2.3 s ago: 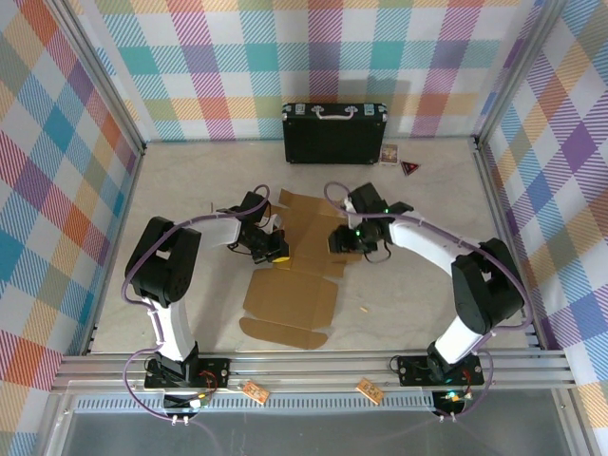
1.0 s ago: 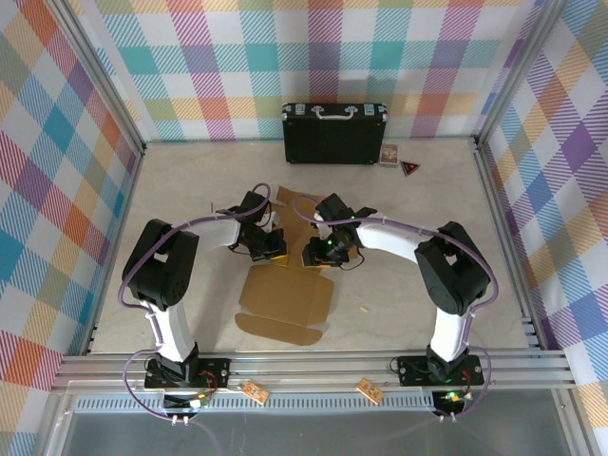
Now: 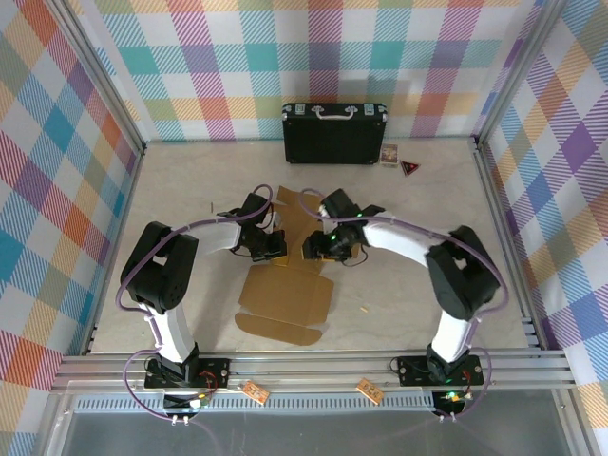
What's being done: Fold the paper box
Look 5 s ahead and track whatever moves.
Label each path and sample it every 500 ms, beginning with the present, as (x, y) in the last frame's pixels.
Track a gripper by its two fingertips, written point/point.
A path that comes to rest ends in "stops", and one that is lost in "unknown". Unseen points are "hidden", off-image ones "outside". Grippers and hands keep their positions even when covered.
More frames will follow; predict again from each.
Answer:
robot's left gripper: (283, 255)/(283, 255) (283, 255)/(283, 255) (283, 255)/(283, 255) (283, 255)/(283, 255) (283, 255)/(283, 255) (275, 255)/(278, 254) (216, 222)/(233, 211) (246, 222)/(259, 211) (263, 227)/(275, 217) (284, 221)/(294, 213) (293, 224)/(299, 218)
robot's right gripper: (307, 256)/(322, 257) (356, 243)/(375, 250) (331, 230)/(346, 237) (307, 225)/(322, 231) (300, 234)/(313, 239) stops

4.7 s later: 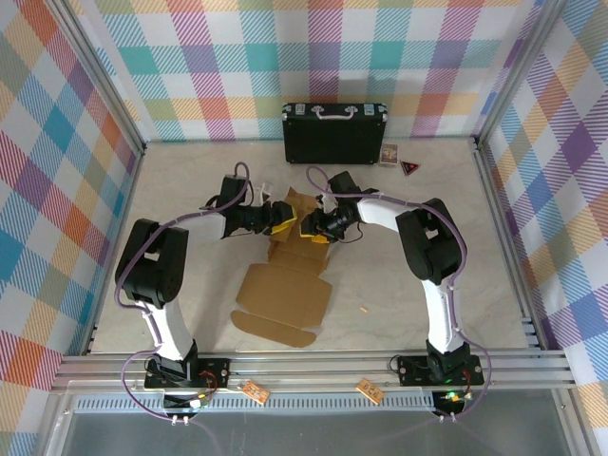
brown cardboard box: (289, 270) (289, 270) (286, 267) (287, 269) (288, 270) (290, 272) (294, 276) (298, 277) (298, 278) (299, 281) (302, 284)
robot's left gripper: (289, 224)/(297, 217) (287, 219)/(295, 212) (243, 215)/(250, 208) (266, 222)/(273, 215) (285, 221)/(287, 218) (296, 220)/(296, 220) (304, 229)/(304, 229) (309, 235)/(310, 235) (309, 236)/(309, 236) (302, 240)/(302, 239) (295, 247)/(295, 247)
robot's right gripper: (302, 236)/(313, 240) (302, 237)/(313, 241) (302, 237)/(313, 241) (302, 237)/(313, 241) (303, 237)/(313, 241) (309, 240)/(319, 243) (319, 243)/(324, 245) (330, 240)/(336, 244) (318, 226)/(321, 228) (320, 240)/(320, 240) (319, 241)/(319, 241)

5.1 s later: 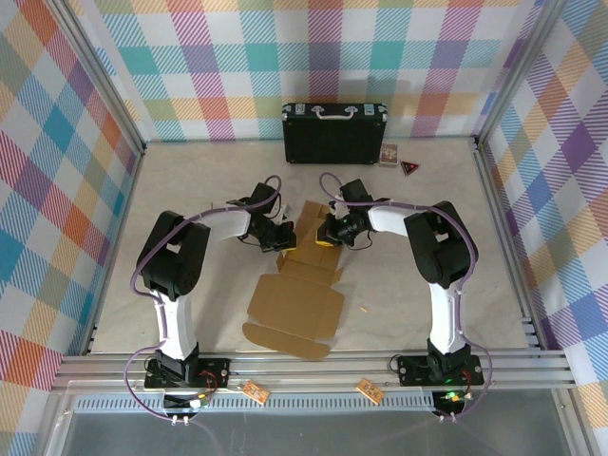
robot's left gripper: (294, 247)/(294, 247) (299, 216)/(299, 216) (299, 223)/(299, 223) (304, 220)/(304, 220) (306, 221)/(306, 221) (289, 214)/(300, 211) (283, 220)/(299, 217) (288, 226)/(307, 225) (287, 224)/(296, 224) (281, 226)/(282, 226) (269, 228)/(270, 228)
robot's right gripper: (319, 241)/(319, 241) (319, 241)/(319, 241) (319, 241)/(319, 241) (319, 241)/(319, 242) (318, 241)/(319, 241) (317, 225)/(328, 228) (340, 247)/(360, 252) (329, 223)/(354, 228) (333, 236)/(357, 238) (345, 231)/(369, 233) (338, 209)/(361, 213)

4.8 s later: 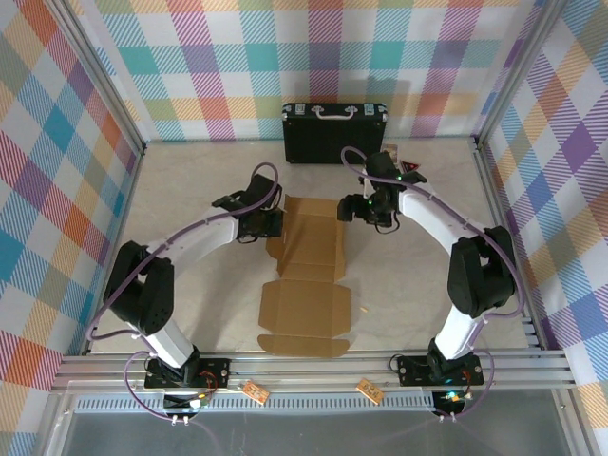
brown cardboard box: (307, 278) (305, 275) (304, 271) (307, 265) (304, 260) (301, 254) (298, 249) (294, 249) (295, 259) (310, 271) (335, 277)
robot's left gripper: (271, 227)/(272, 227) (267, 230)/(267, 230) (262, 230)/(262, 230) (259, 233)/(259, 233) (257, 240)/(257, 240) (253, 234)/(260, 235) (208, 209)/(243, 204) (249, 160)/(271, 160) (269, 199)/(276, 199) (271, 215)/(287, 217) (280, 228)/(298, 233)
robot's right gripper: (343, 218)/(368, 222) (338, 220)/(355, 222) (354, 227)/(364, 228) (356, 225)/(362, 226) (351, 221)/(352, 221) (352, 224)/(353, 224) (349, 215)/(350, 214) (344, 221)/(344, 221) stops

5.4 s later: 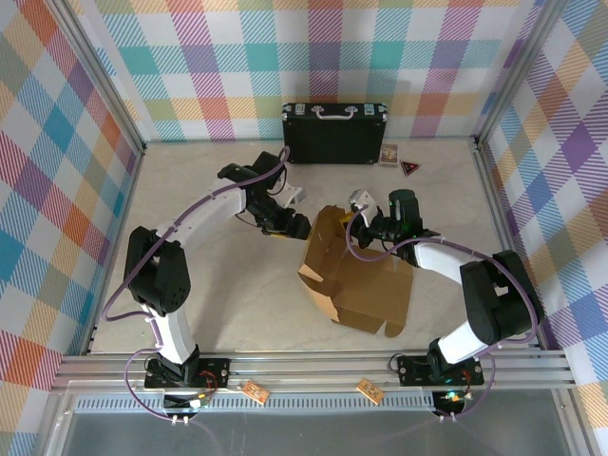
brown cardboard box: (354, 276) (344, 275) (343, 275) (343, 275) (347, 275) (352, 275) (356, 276) (351, 275) (346, 275) (336, 275) (332, 269)
robot's left gripper: (288, 236)/(306, 238) (283, 230)/(301, 226) (277, 231)/(296, 225) (288, 240)/(305, 233) (290, 246)/(311, 243) (298, 249)/(320, 251) (300, 256)/(323, 257) (297, 271)/(321, 276) (290, 272)/(315, 278) (280, 265)/(305, 275) (278, 268)/(301, 277)
robot's right gripper: (340, 221)/(341, 221) (340, 219)/(340, 218) (340, 219)/(340, 218) (340, 220)/(340, 220) (340, 220)/(340, 220) (340, 221)/(340, 220) (340, 221)/(340, 220) (340, 220)/(340, 220) (339, 220)/(340, 220) (327, 221)/(327, 221) (328, 215)/(328, 214)

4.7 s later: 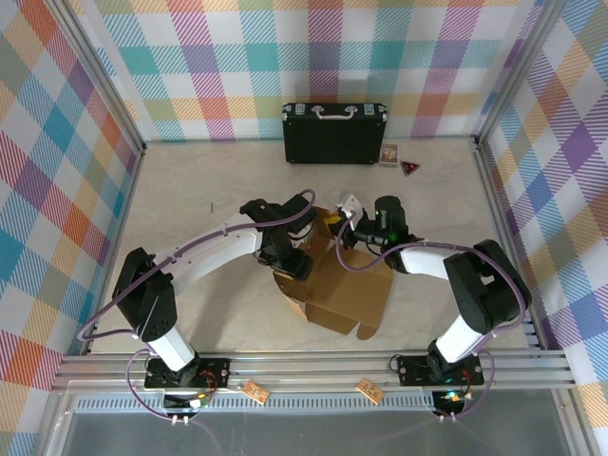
brown cardboard box: (331, 275) (333, 266) (331, 266) (331, 267) (333, 268) (333, 268) (334, 268) (337, 268) (333, 269) (324, 270) (318, 270)
robot's left gripper: (278, 265)/(301, 275) (275, 270)/(301, 280) (275, 255)/(302, 262) (275, 259)/(295, 261) (276, 267)/(293, 268) (278, 268)/(297, 270) (279, 268)/(300, 270) (278, 270)/(296, 272) (274, 272)/(291, 275) (268, 267)/(283, 273) (262, 261)/(276, 268)

